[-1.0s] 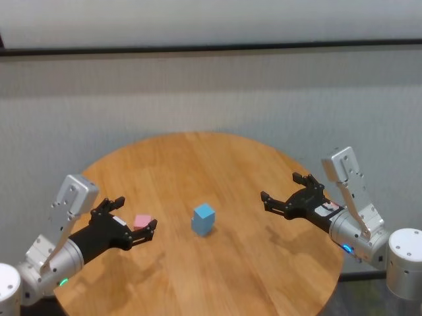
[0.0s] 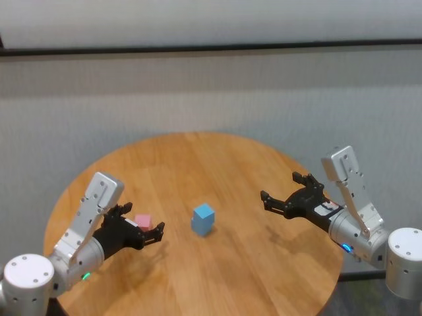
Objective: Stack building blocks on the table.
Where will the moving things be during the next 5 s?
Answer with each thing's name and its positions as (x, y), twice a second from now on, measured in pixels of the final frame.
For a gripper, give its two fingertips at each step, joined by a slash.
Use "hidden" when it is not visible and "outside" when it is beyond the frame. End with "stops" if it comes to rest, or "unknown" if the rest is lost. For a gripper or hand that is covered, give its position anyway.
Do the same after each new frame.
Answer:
pink cube: (143, 224) (143, 224) (143, 224) (143, 224) (143, 224) (143, 224) (143, 223) (144, 222) (146, 219) (159, 206) (180, 200)
robot's left gripper: (128, 201)/(159, 220) (129, 203)/(159, 222) (129, 202)/(159, 221) (128, 203)/(158, 221) (128, 205)/(157, 223) (129, 208)/(158, 225) (132, 211)/(157, 226) (136, 214)/(151, 223) (136, 211)/(148, 218) (148, 197)/(160, 205) (176, 191)/(187, 201)

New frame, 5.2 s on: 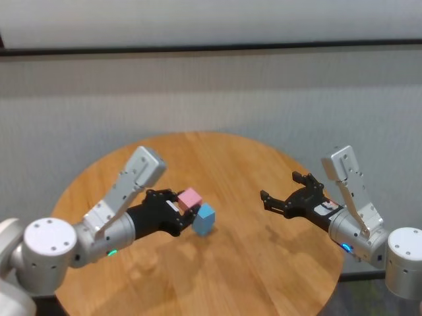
pink cube: (190, 200) (199, 205) (199, 202) (201, 199) (204, 201) stops
robot's left gripper: (184, 192)/(195, 203) (196, 195)/(206, 206) (197, 192)/(206, 202) (198, 190)/(207, 200) (200, 192)/(210, 202) (202, 195)/(212, 205) (200, 195)/(210, 205) (200, 192)/(210, 201) (201, 191)/(211, 201) (198, 186)/(214, 201) (188, 169)/(213, 190)

